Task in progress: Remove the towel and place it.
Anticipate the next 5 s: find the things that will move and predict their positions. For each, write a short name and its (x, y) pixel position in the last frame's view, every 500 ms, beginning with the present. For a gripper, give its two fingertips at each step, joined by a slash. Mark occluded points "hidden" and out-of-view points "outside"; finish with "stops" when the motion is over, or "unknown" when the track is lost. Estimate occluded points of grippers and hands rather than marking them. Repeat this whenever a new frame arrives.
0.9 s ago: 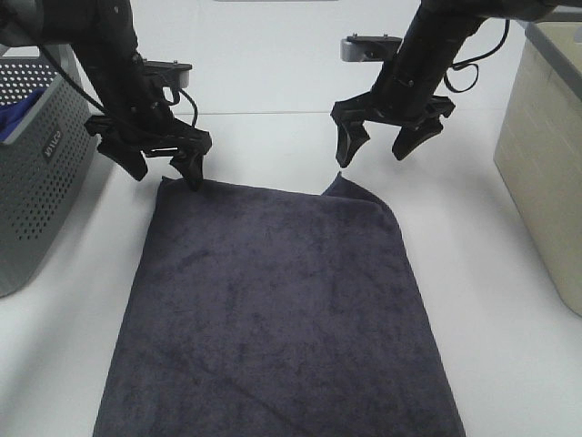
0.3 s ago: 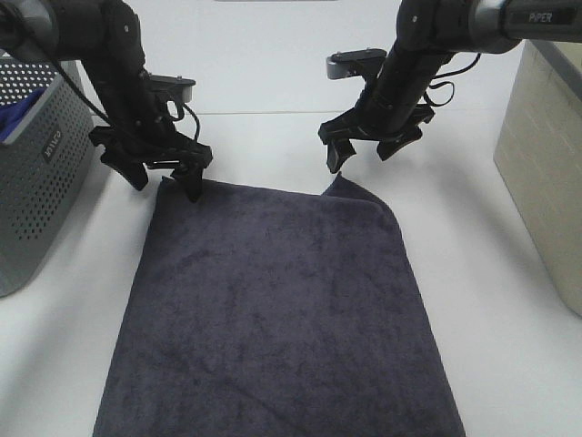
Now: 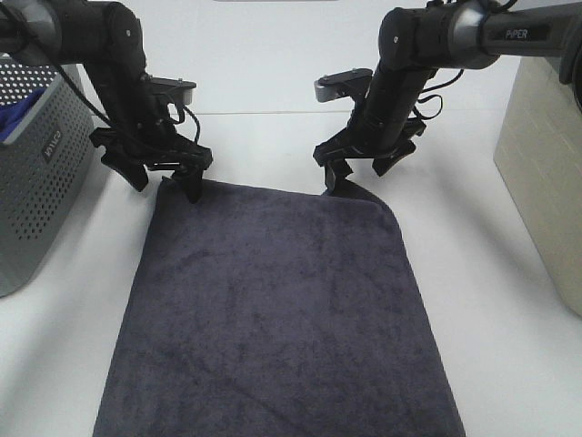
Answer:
dark grey towel: (276, 320) (276, 320) (276, 320) (276, 320) (276, 320) (277, 318) (279, 308) (272, 294) (267, 277) (266, 272) (265, 273)
left gripper: (141, 190)/(195, 202) (145, 186)/(197, 198) (148, 184)/(199, 195) (155, 193)/(204, 202) (167, 196)/(192, 200) (176, 196)/(181, 197) (177, 177)/(182, 177) (186, 124)/(192, 123) (197, 82)/(205, 79) (205, 77)/(212, 73) (212, 80)/(219, 76)
right gripper: (331, 190)/(379, 175) (337, 195)/(380, 185) (339, 196)/(376, 183) (340, 195)/(374, 182) (346, 192)/(364, 185) (355, 180)/(360, 179) (366, 141)/(371, 140) (363, 110)/(369, 109) (366, 77)/(372, 76) (364, 62)/(370, 62) (361, 63)/(368, 62)

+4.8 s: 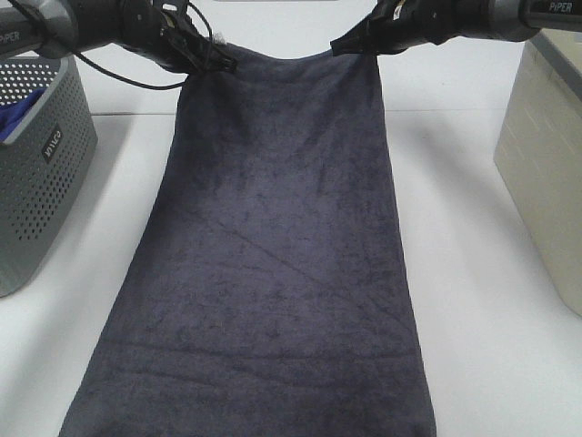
dark grey towel: (265, 269) (265, 277) (266, 285) (266, 286) (266, 291) stops
left gripper: (209, 74)/(216, 70) (215, 91)/(222, 86) (221, 107)/(227, 102) (223, 111)/(230, 104) (218, 116)/(234, 87) (218, 113)/(232, 87) outside outside outside outside outside
right gripper: (363, 54)/(369, 53) (359, 77)/(365, 76) (355, 100)/(361, 98) (362, 102)/(366, 98) (362, 106)/(356, 76) (369, 100)/(362, 69) outside outside outside outside outside

